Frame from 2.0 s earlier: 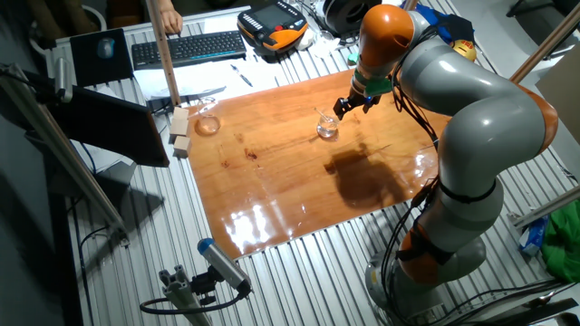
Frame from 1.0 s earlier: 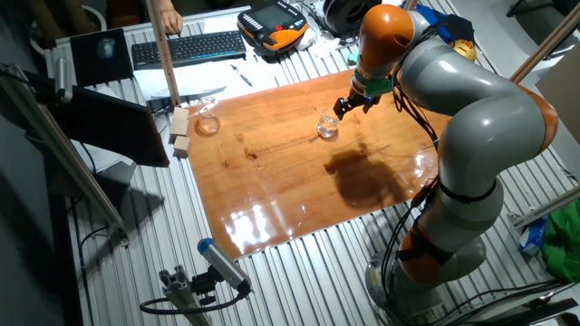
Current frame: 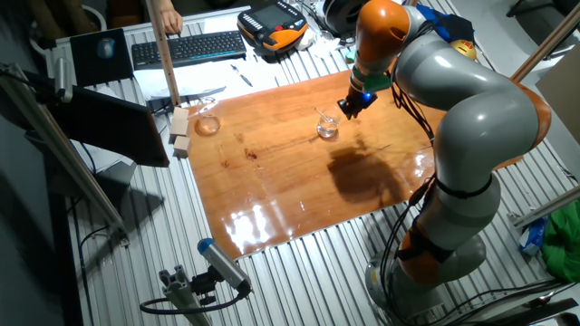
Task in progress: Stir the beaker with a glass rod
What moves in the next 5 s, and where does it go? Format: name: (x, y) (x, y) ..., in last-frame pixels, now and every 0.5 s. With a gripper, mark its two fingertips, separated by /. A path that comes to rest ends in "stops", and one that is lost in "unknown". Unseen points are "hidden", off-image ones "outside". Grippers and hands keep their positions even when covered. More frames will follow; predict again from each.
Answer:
gripper: (346, 118)/(353, 116) (350, 117)/(350, 117) (347, 117)/(347, 117) (340, 118)/(340, 118) (333, 119)/(333, 119) (328, 119)/(328, 119) (324, 119)/(324, 119) stops

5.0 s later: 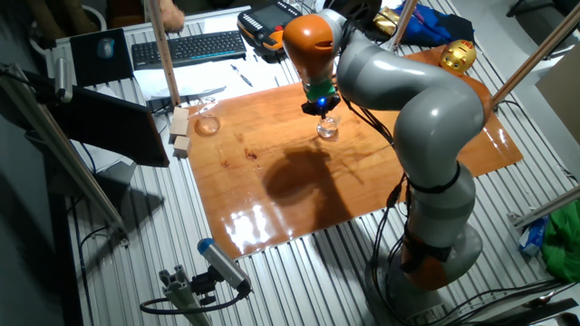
gripper: (322, 117)/(322, 117) (323, 116)/(323, 116) (326, 115)/(326, 115) (324, 115)/(324, 115) (320, 114)/(320, 114) (318, 113)/(319, 112) (312, 114)/(323, 111) stops

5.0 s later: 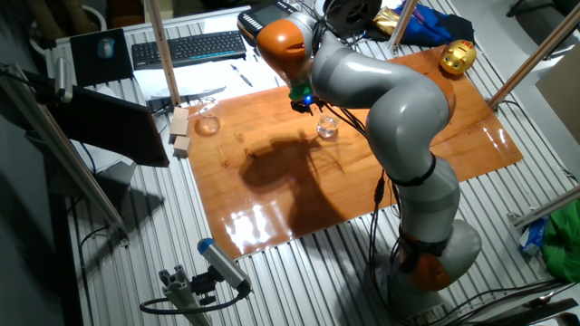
gripper: (312, 113)/(319, 111) (312, 113)/(319, 110) (312, 112)/(319, 109) (312, 112)/(319, 109) (313, 112)/(320, 110) (313, 113)/(320, 110) (315, 112)/(318, 111) (316, 112)/(318, 111) (317, 111)/(319, 110) (321, 110)/(323, 109) (324, 108)/(326, 107)

